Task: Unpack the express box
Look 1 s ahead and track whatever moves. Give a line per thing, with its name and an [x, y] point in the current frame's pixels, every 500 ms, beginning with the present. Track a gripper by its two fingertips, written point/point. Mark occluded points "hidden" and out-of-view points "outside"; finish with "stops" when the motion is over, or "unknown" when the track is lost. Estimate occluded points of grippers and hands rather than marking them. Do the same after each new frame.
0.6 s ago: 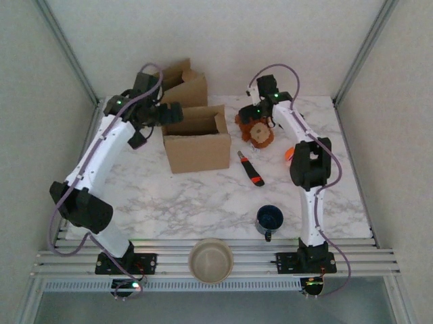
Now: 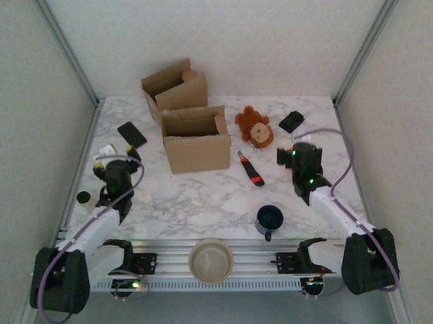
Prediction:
orange striped ball: [295, 156] [298, 150] [292, 146]
robot's left gripper: [103, 160]/[126, 148] [109, 165]/[131, 156] [114, 158]/[137, 152]
robot's right gripper: [285, 148]/[311, 149] [291, 156]/[314, 159] [286, 152]/[309, 154]

